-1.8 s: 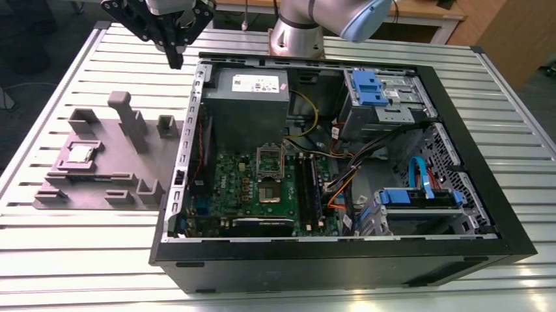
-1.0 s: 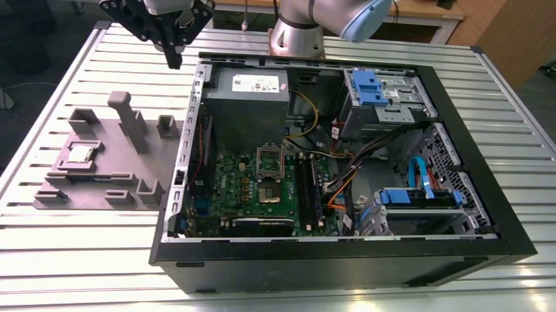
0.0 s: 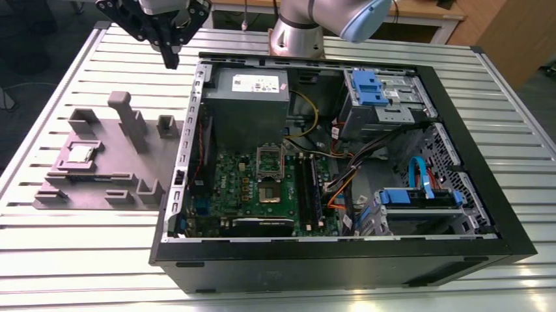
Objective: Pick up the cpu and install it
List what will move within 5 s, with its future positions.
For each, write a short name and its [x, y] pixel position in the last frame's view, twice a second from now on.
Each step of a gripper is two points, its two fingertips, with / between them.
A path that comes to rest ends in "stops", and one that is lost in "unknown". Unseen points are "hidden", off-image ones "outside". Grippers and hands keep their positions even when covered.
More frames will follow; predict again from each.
gripper: [175, 67]/[174, 67] [174, 67]/[173, 67] [172, 67]/[172, 67] [171, 67]/[171, 67] [170, 67]/[170, 67] [169, 67]/[169, 67] [168, 67]/[167, 67] [166, 67]/[166, 67] [165, 67]/[165, 67] [164, 67]/[164, 67] [159, 67]/[159, 67]

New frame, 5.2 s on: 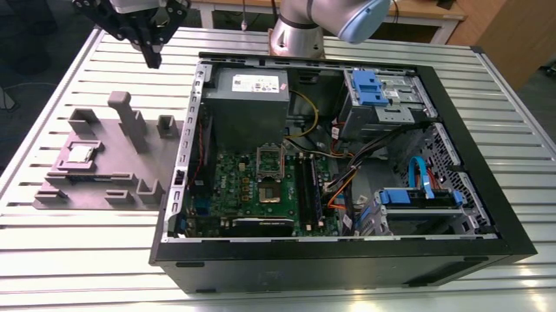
gripper: [156, 67]/[156, 67] [153, 67]/[153, 67] [151, 67]/[151, 67] [150, 67]/[149, 67] [149, 67]/[149, 67] stops

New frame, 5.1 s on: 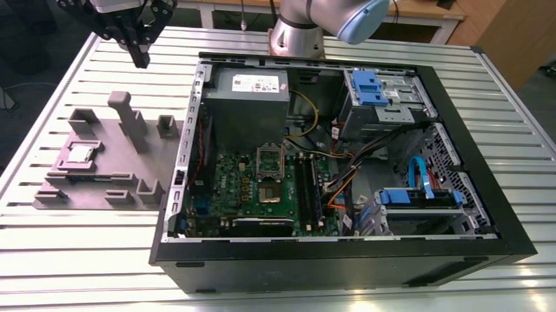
gripper: [145, 67]/[144, 67] [144, 67]/[144, 67] [138, 67]/[138, 67] [138, 67]/[138, 67] [138, 67]/[138, 67] [138, 67]/[137, 67] [134, 67]/[134, 67] [131, 66]/[131, 66] stops

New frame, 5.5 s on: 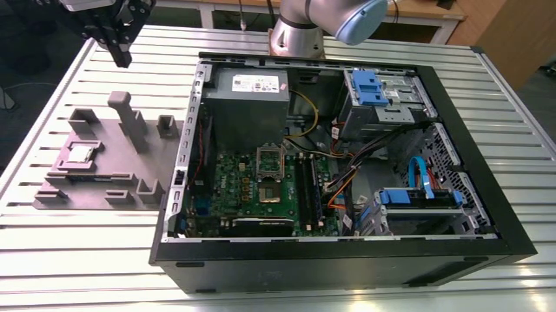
gripper: [126, 66]/[126, 66] [126, 66]/[126, 66] [125, 66]/[125, 66] [125, 66]/[125, 66] [124, 66]/[124, 66] [120, 66]/[120, 66] [110, 66]/[110, 66] [103, 65]/[103, 65] [95, 64]/[95, 64] [82, 64]/[82, 64] [66, 63]/[66, 63]

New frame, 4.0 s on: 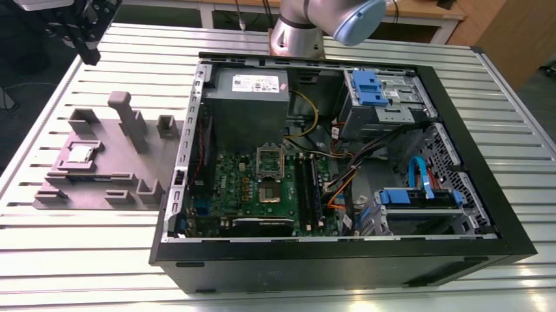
gripper: [95, 64]/[95, 64] [82, 64]/[82, 64] [66, 63]/[66, 63] [54, 63]/[54, 63] [42, 63]/[42, 63] [32, 62]/[32, 62] [26, 62]/[25, 62] stops

